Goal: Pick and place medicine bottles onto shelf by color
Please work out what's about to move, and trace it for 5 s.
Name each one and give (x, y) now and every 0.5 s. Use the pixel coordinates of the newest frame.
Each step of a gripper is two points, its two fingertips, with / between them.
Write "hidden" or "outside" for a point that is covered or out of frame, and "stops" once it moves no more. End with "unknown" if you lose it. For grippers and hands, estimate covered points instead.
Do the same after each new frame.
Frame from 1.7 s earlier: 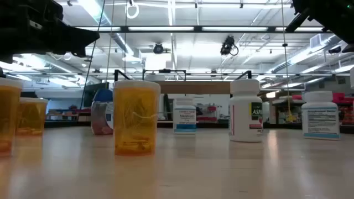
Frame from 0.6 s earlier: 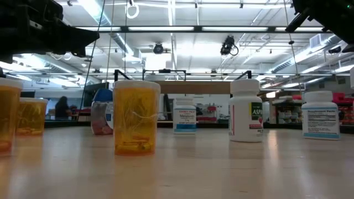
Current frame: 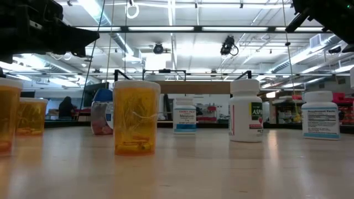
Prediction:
robot's left gripper: (99, 37)/(98, 37) (102, 30)/(100, 28) (122, 7)/(121, 4) outside outside outside outside outside outside (125, 18)/(129, 2) (97, 45)/(103, 29)
robot's right gripper: outside outside outside outside outside outside outside outside (180, 12)/(180, 12) (194, 22)/(195, 26) (198, 34)/(209, 50)

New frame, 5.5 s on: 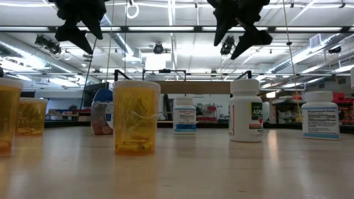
white aspirin bottle with green label: (246, 111) (246, 111) (246, 111) (246, 111) (246, 111) (246, 111) (246, 111) (245, 111) (237, 98) (218, 67) (215, 61)
robot's left gripper: (92, 53)/(101, 40) (94, 54)/(105, 40) (100, 51)/(111, 35) (99, 51)/(110, 36) (98, 52)/(109, 37) stops
robot's right gripper: (215, 47)/(231, 59) (221, 42)/(237, 56) (277, 74)/(293, 77) (292, 69)/(304, 71) (267, 67)/(282, 74) (260, 51)/(270, 67) (243, 60)/(250, 76) (242, 84)/(247, 94) (240, 90)/(246, 97) (228, 62)/(234, 71) (209, 46)/(217, 52)

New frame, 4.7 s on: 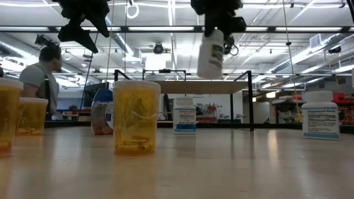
white aspirin bottle with green label: (211, 54) (218, 65) (225, 72) (223, 73) (222, 75) stops
robot's left gripper: (97, 52)/(108, 38) (97, 52)/(108, 38) (97, 52)/(108, 38) (97, 52)/(108, 38) (97, 52)/(108, 38) (97, 52)/(108, 38) (99, 51)/(110, 36) (109, 48)/(119, 32) (157, 46)/(161, 31) (183, 79)/(188, 74) (184, 95)/(190, 95)
robot's right gripper: (208, 37)/(215, 46) (214, 55)/(222, 59) (220, 63)/(227, 65) (215, 69)/(223, 71) (218, 69)/(226, 71) (215, 68)/(223, 71) (216, 57)/(225, 61) (224, 37)/(234, 44) (232, 7)/(241, 18) outside outside

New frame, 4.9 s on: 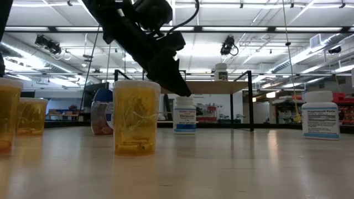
white melatonin bottle with blue stripe: (185, 116) (185, 116) (186, 114) (202, 112) (249, 121) (263, 124) stops
robot's left gripper: (184, 95)/(189, 95) (184, 104)/(191, 104) (184, 104)/(190, 103) (197, 88)/(204, 84) (208, 36)/(213, 33) (206, 44)/(209, 38) (237, 67)/(241, 63) (198, 50)/(199, 42) (161, 18)/(160, 7) (153, 12)/(153, 0) (153, 13)/(153, 1)
robot's right gripper: outside outside outside outside outside outside/(267, 9) outside/(298, 4) (273, 47)/(289, 59) (263, 98)/(277, 104) (259, 75)/(273, 88) (310, 84)/(319, 88)

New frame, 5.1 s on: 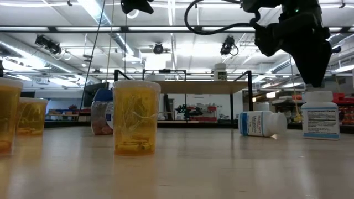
white supplement bottle with light blue stripes: (320, 116) (320, 116) (320, 116) (296, 81) (235, 48) (207, 55) (205, 55) (214, 56) (225, 57) (235, 57) (233, 61)
robot's left gripper: (152, 13)/(152, 2) (149, 15)/(149, 5) (149, 15)/(149, 5) (149, 16)/(150, 6) (150, 15)/(151, 6) (150, 15)/(151, 6) (144, 20)/(144, 11) (144, 20)/(145, 11) (142, 22)/(142, 13) (142, 21)/(143, 14) (144, 20)/(145, 13)
robot's right gripper: (309, 85)/(317, 88) (316, 101)/(327, 103) (319, 101)/(327, 103) (311, 75)/(315, 79) (229, 31)/(237, 38) (202, 44)/(208, 48) (206, 47)/(212, 51) (213, 46)/(217, 50) (216, 47)/(218, 50) (238, 49)/(239, 52) (234, 55)/(236, 57)

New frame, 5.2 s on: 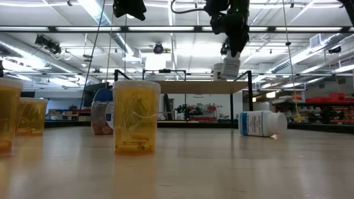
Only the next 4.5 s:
robot's left gripper: (144, 20)/(145, 13) (144, 20)/(145, 13) (144, 20)/(145, 13) (144, 20)/(145, 13) (144, 20)/(145, 13) (144, 20)/(145, 13) (144, 20)/(145, 13) (149, 17)/(150, 10) (122, 39)/(128, 31) (120, 46)/(133, 34)
robot's right gripper: (233, 57)/(235, 59) (231, 56)/(234, 59) (229, 55)/(232, 59) (229, 56)/(231, 59) (229, 56)/(232, 60) (227, 55)/(232, 60) (222, 55)/(226, 59) (225, 45)/(232, 51) (223, 21)/(233, 30) (224, 2)/(234, 13)

